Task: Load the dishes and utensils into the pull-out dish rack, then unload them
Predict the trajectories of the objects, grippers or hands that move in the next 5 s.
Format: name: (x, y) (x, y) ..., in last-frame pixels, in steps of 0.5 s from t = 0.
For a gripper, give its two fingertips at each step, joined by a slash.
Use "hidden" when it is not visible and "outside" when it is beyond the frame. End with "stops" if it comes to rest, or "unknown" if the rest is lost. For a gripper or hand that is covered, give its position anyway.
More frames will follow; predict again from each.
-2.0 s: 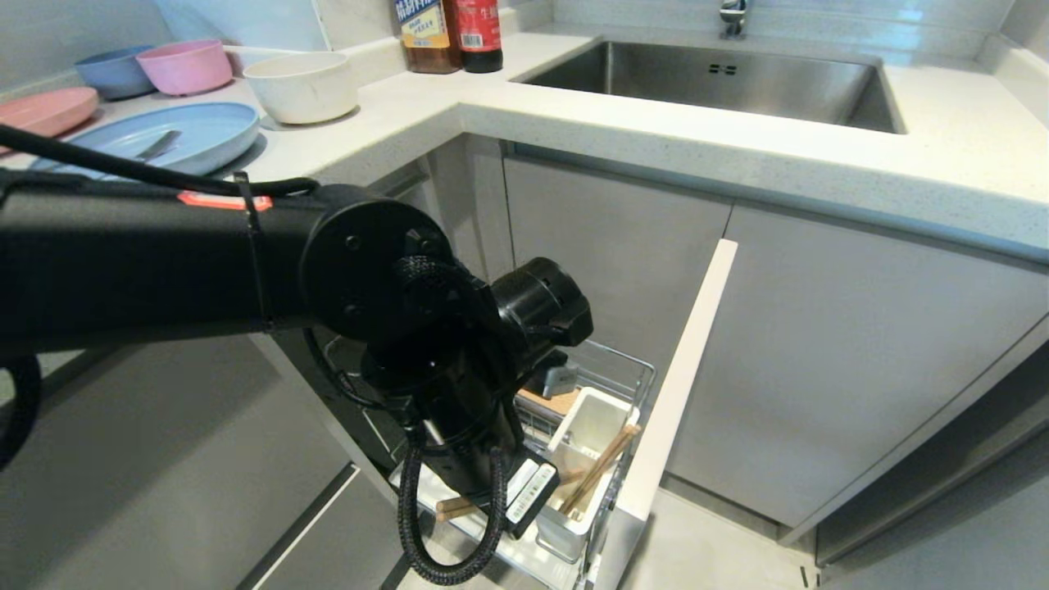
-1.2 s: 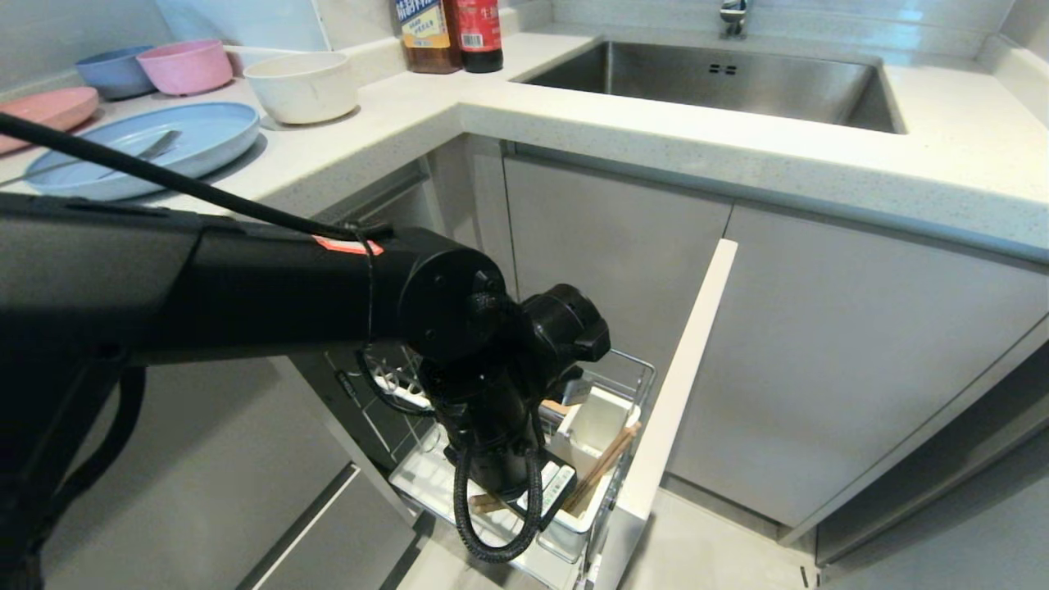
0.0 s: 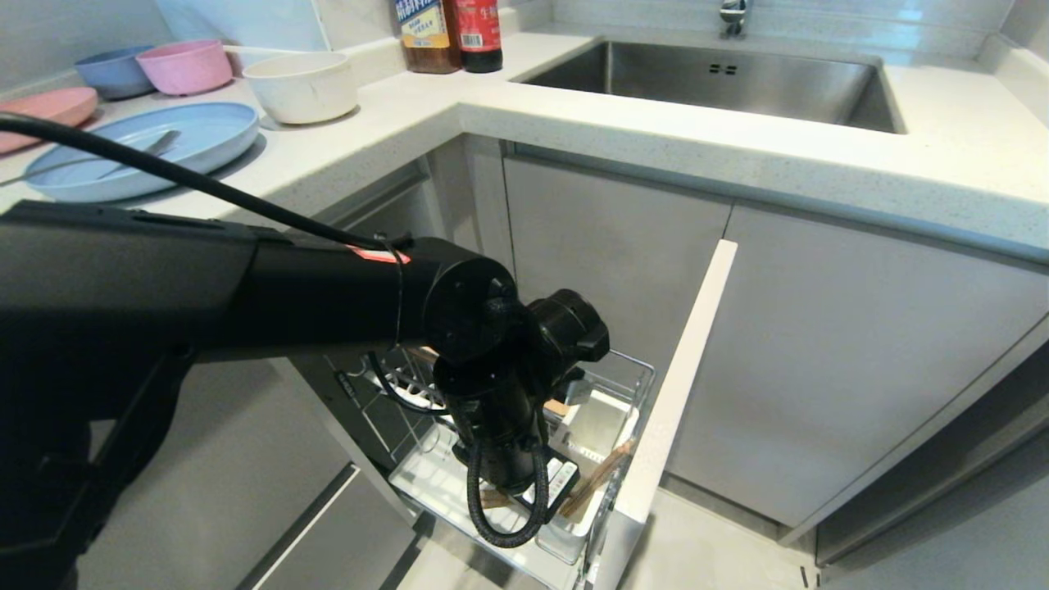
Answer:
robot's left gripper: (521, 504)/(540, 519) (502, 485)/(556, 528) (488, 461)/(558, 514) (473, 438)/(525, 476) (457, 374)/(458, 375) (342, 185)/(344, 185) outside outside stops

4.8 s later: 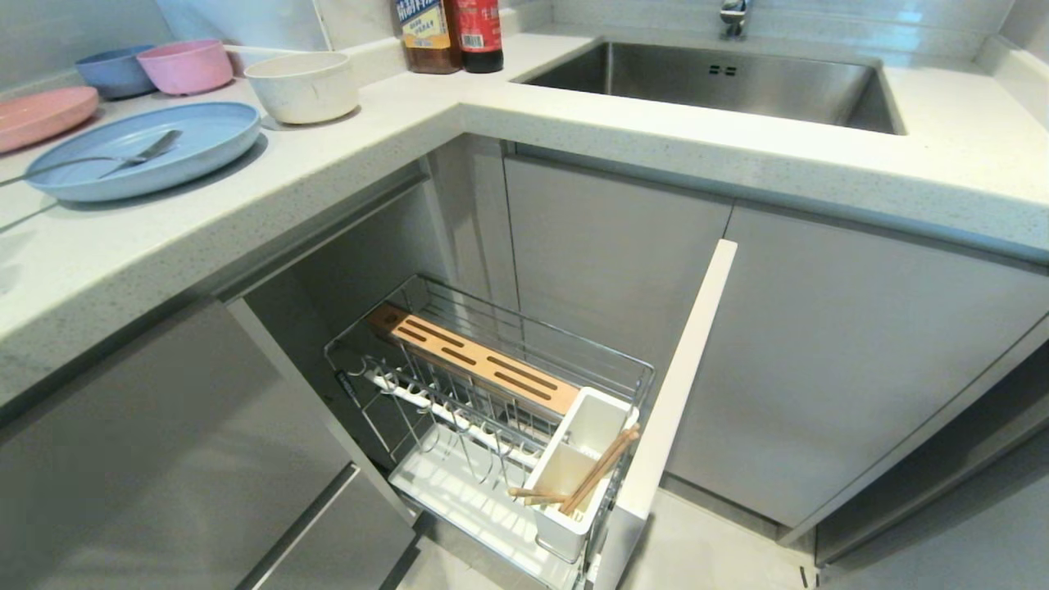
robot's left gripper: outside outside outside outside outside outside outside/(19, 165) outside/(53, 171) (1, 156)/(73, 171) (15, 164)/(86, 180) (18, 174)/(91, 190)

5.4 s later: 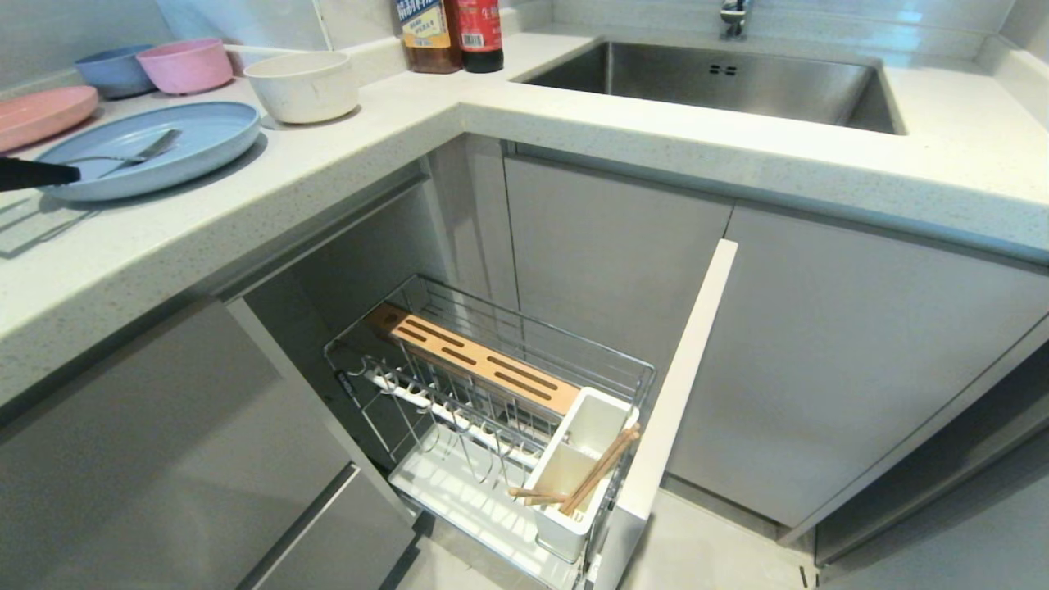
metal fork: (98, 159) (95, 160) (49, 172) (82, 163) (102, 157) stops
robot's left gripper: (20, 175)/(93, 192) (27, 178)/(86, 191) (54, 184)/(55, 184) (57, 179)/(58, 179) (51, 152)/(52, 152) (73, 122)/(74, 122) (32, 150)/(34, 149) (22, 159)/(75, 137) (26, 172)/(103, 144) (45, 182)/(128, 154) (31, 160)/(120, 132)

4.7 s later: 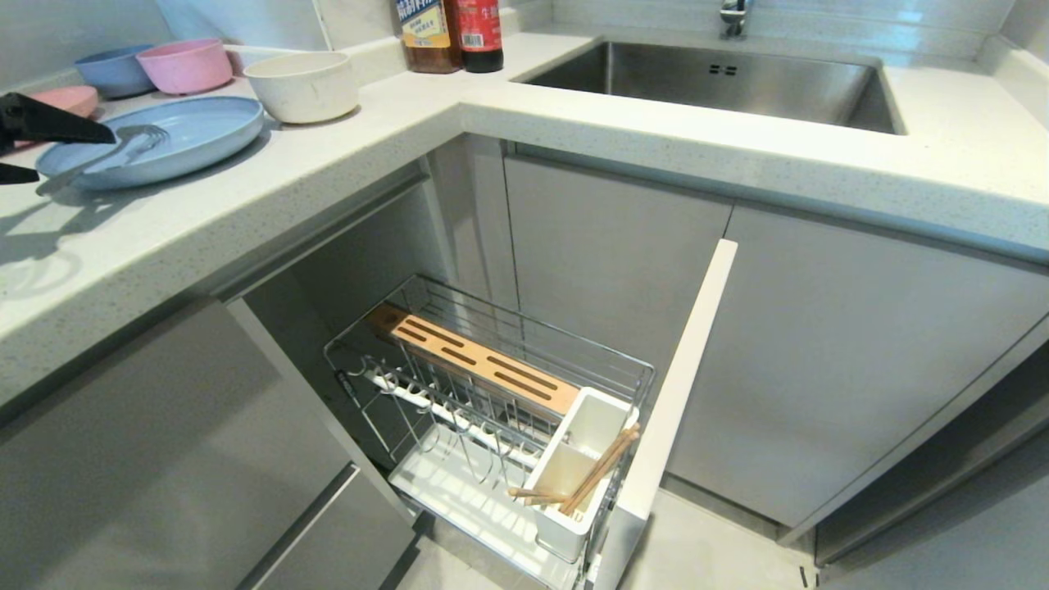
metal fork: (102, 157) (102, 157) (102, 157) (98, 158) (88, 161) (61, 170) (72, 158) (70, 152) (59, 120) (163, 128) (294, 259)
blue plate: (149, 143) (149, 143) (149, 143) (144, 137) (136, 133) (125, 136) (112, 146) stops
robot's left gripper: (45, 182)/(130, 154) (41, 158)/(127, 129) (64, 161)/(147, 135) (67, 172)/(152, 148) (71, 185)/(156, 162) (80, 189)/(152, 171) (109, 176)/(113, 176) (104, 171)/(108, 170) (84, 136)/(87, 135) (230, 134)/(233, 131) (377, 281)/(379, 280)

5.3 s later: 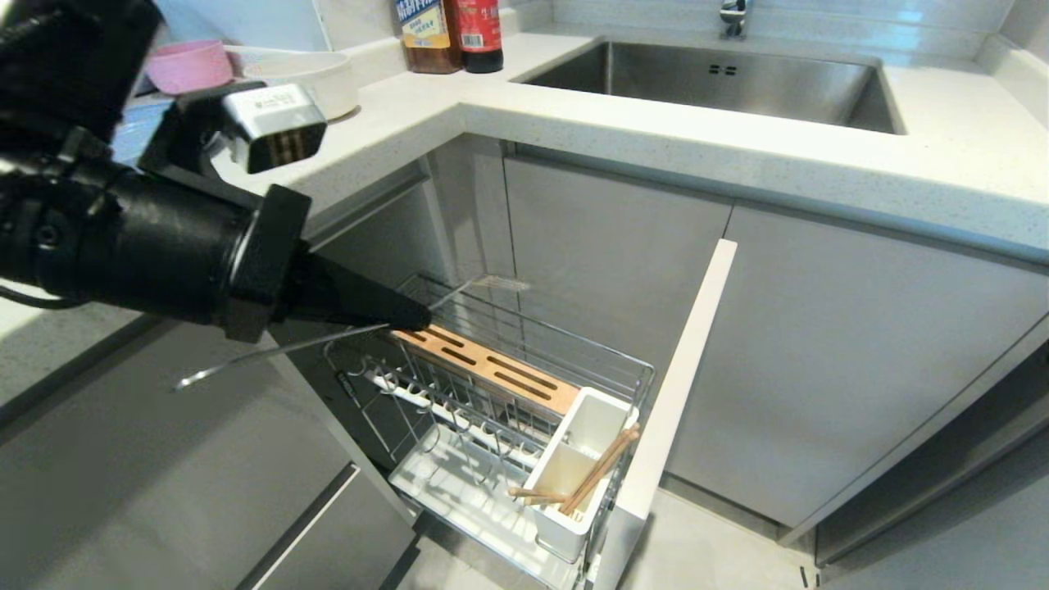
metal fork: (364, 328) (445, 377) (482, 396) (518, 414) (538, 428) (556, 439) (563, 438) (565, 440) stops
robot's left gripper: (429, 334)/(431, 333) (489, 386)/(493, 386) (514, 405)/(517, 406) (539, 427)/(543, 428) (562, 447)/(566, 448) (571, 449)/(574, 450) (578, 440)/(581, 441) (578, 445)/(581, 446) (579, 450)/(582, 451) (568, 455)/(590, 463) (549, 439)/(608, 458)

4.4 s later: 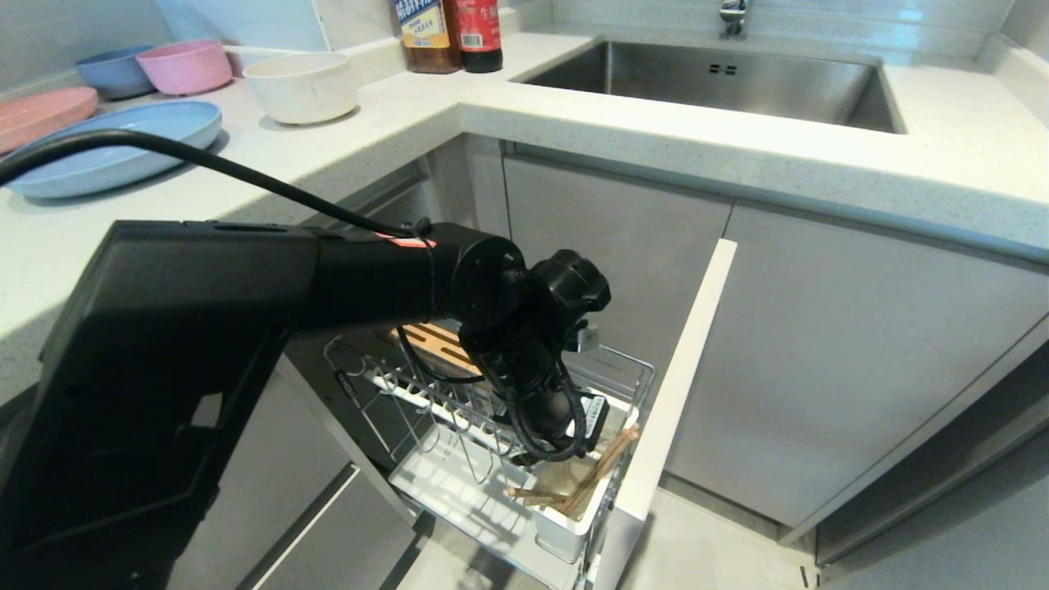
robot's left gripper: (572, 457)/(583, 461) (553, 444)/(606, 462) (518, 403)/(591, 426) (517, 371)/(521, 372) (465, 294)/(466, 294) (350, 154)/(352, 154) (254, 46)/(256, 45) (255, 59)/(257, 60) (239, 24)/(241, 24) (265, 4)/(267, 5) (282, 15)/(296, 16)

